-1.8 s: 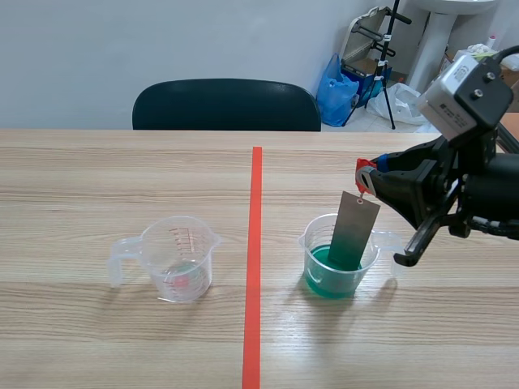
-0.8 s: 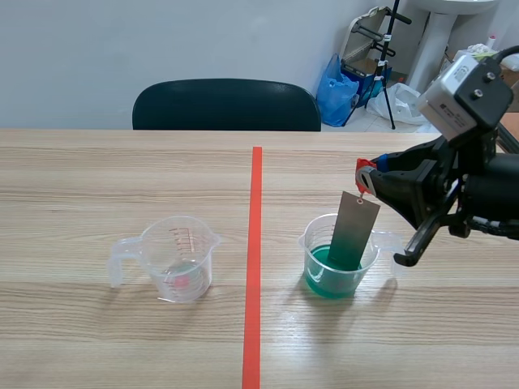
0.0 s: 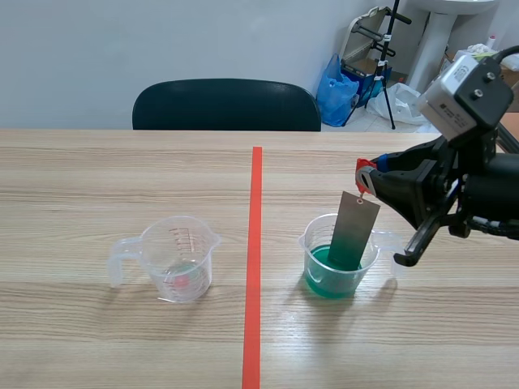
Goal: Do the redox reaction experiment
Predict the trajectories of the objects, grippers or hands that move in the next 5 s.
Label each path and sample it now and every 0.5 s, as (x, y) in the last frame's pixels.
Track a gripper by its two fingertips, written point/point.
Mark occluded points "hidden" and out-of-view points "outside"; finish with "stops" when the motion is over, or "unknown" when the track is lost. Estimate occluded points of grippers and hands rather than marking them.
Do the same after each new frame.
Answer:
metal plate with red clip: (354, 225) (354, 225) (354, 225) (345, 222) (343, 211) (345, 194) (348, 178) (357, 168) (360, 163) stops
robot's right gripper: (368, 170)/(369, 170) (368, 170)/(369, 170) (368, 170)/(369, 170) (358, 165)/(359, 164) (354, 148)/(355, 147) (349, 115)/(350, 114) (359, 98)/(360, 97) (368, 82)/(369, 80) (377, 73)/(378, 72) stops

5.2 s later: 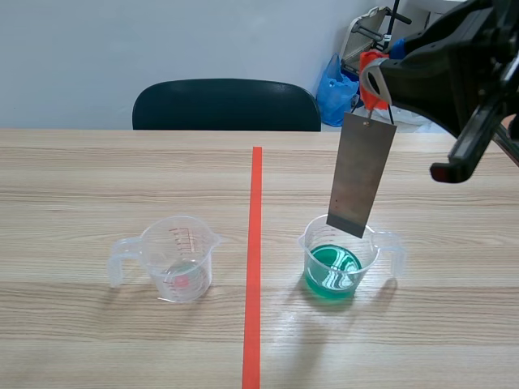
robot's left gripper: outside outside outside outside outside outside outside outside (24, 235)/(24, 235) (216, 224)/(216, 224) (283, 203)/(283, 203)

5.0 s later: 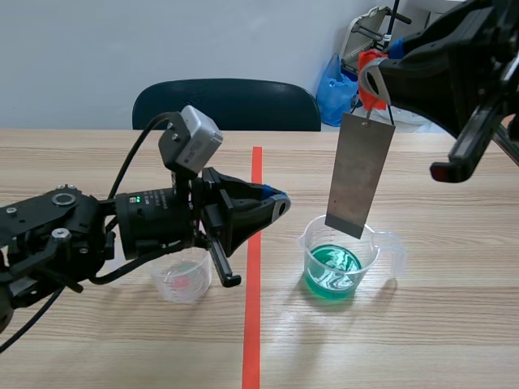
robot's left gripper: (283, 203)/(283, 203) (286, 212)/(286, 212) (286, 212)/(286, 212) (205, 193)/(205, 193) outside outside outside outside outside stops

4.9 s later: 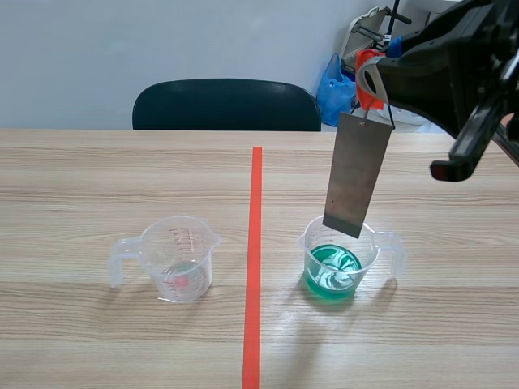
metal plate with red clip: (357, 160) (356, 161) (356, 161) (356, 161) (356, 161) (356, 161) (356, 161) (357, 171) (358, 194) (354, 224) (349, 227)
robot's right gripper: (374, 73)/(375, 71) (374, 73)/(375, 71) (374, 73)/(375, 71) (374, 73)/(375, 71) (374, 73)/(375, 71) (374, 73)/(375, 71) (374, 73)/(375, 71) (381, 85)/(382, 84) (371, 128)/(372, 127) (366, 169)/(367, 168) (358, 174)/(359, 173)

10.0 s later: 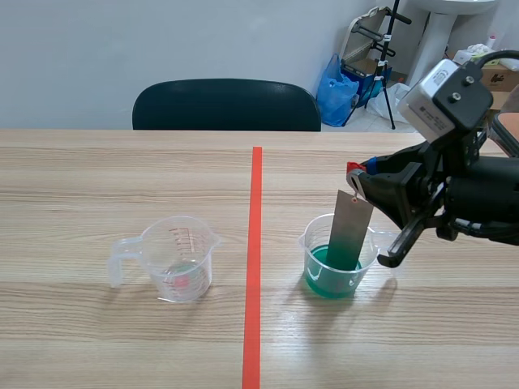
metal plate with red clip: (349, 227) (349, 227) (349, 227) (357, 220) (362, 186) (367, 158) (360, 154) (363, 156) stops
robot's right gripper: (359, 175)/(360, 174) (359, 175)/(360, 174) (359, 175)/(360, 174) (370, 155)/(371, 154) (383, 111)/(384, 110) (398, 73)/(399, 73) (388, 67)/(389, 66) (394, 65)/(395, 64) stops

